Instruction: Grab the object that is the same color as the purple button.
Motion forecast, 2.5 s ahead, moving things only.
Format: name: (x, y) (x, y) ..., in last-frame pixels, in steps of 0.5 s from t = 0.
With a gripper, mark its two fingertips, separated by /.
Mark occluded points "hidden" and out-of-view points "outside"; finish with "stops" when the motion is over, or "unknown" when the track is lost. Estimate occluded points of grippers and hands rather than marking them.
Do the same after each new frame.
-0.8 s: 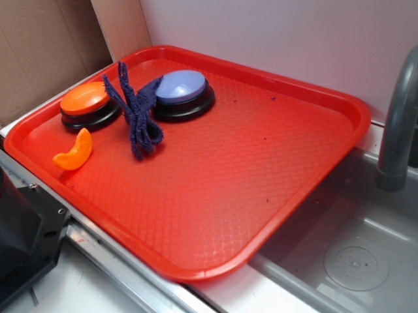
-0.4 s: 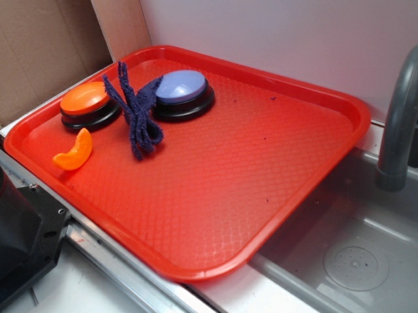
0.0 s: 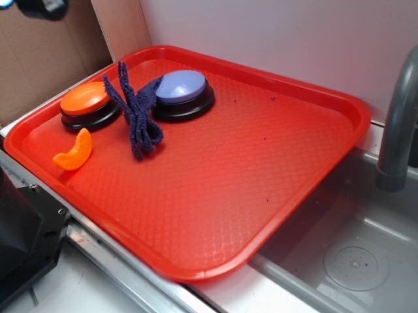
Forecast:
dark purple cloth: (137, 114) (137, 114) (137, 114) (132, 107) (127, 100) (123, 95)
robot's right gripper: (13, 8)/(55, 15) (65, 67)/(119, 69) (104, 105)/(155, 104) (121, 129)/(168, 125) (128, 132)/(151, 130) (123, 103)/(140, 104)

